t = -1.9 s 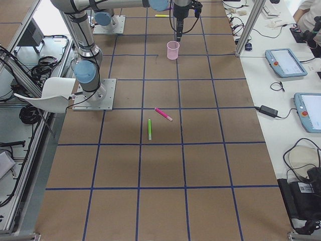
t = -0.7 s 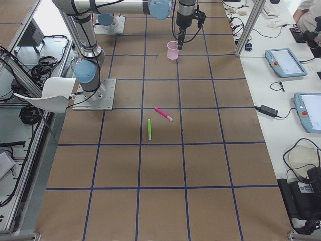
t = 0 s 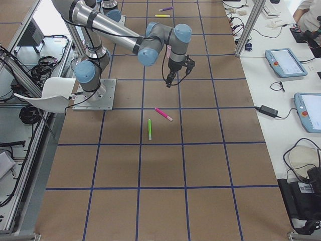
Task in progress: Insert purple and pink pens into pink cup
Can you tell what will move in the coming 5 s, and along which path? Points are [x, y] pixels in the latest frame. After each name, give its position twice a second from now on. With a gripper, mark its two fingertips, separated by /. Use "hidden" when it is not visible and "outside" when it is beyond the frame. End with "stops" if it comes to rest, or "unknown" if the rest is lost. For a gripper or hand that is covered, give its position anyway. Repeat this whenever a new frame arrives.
pink pen: [164, 114] [164, 114] [164, 114] [164, 114] [164, 114] [165, 113] [169, 109] [173, 105] [178, 94] [184, 63] [184, 50]
purple pen: [166, 9] [166, 9] [166, 9] [166, 9] [166, 9] [166, 8] [167, 5] [168, 3] [169, 1] hidden hidden
robot's left gripper: outside outside outside [170, 1]/[175, 5] [169, 4]/[173, 8] [168, 6]/[172, 9] [170, 8]/[171, 9] [170, 6]/[171, 7] outside outside outside
robot's right gripper: [174, 76]/[169, 86] [165, 99]/[159, 108] [159, 103]/[152, 112] [161, 104]/[155, 112] [160, 107]/[156, 112] [159, 108]/[156, 112] [159, 108]/[156, 112] [161, 108]/[160, 110] [170, 90]/[169, 92] [177, 60]/[176, 62] [180, 27]/[178, 28]

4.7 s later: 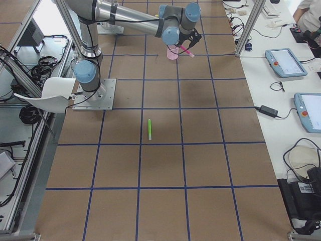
pink pen: [187, 51] [182, 49] [178, 47] [174, 44] [174, 48] [173, 51] stops
robot's left gripper: outside outside outside outside outside outside outside outside [194, 1]/[195, 2] [194, 12]/[195, 13] [191, 19]/[192, 20]
robot's right gripper: [180, 45]/[178, 47] [177, 20]/[175, 21] [169, 19]/[167, 20] [171, 25]/[169, 26] [170, 27]/[168, 28] [173, 30]/[168, 31] [182, 39]/[172, 43] [190, 45]/[182, 53] [192, 41]/[188, 49] [180, 31]/[177, 40] [178, 32]/[177, 40]

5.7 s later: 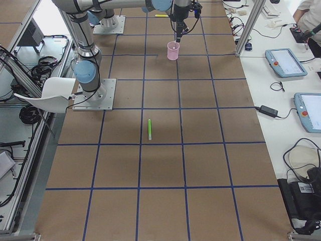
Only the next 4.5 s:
purple pen: [176, 41] [175, 44] [175, 46] [175, 48] stops
robot's left gripper: [187, 29]/[188, 31] [184, 35]/[185, 36] [183, 37]/[184, 38] [181, 36]/[184, 40] [181, 33]/[185, 39] [181, 27]/[185, 35] [180, 16]/[183, 24] [179, 6]/[181, 12] outside/[172, 1] outside

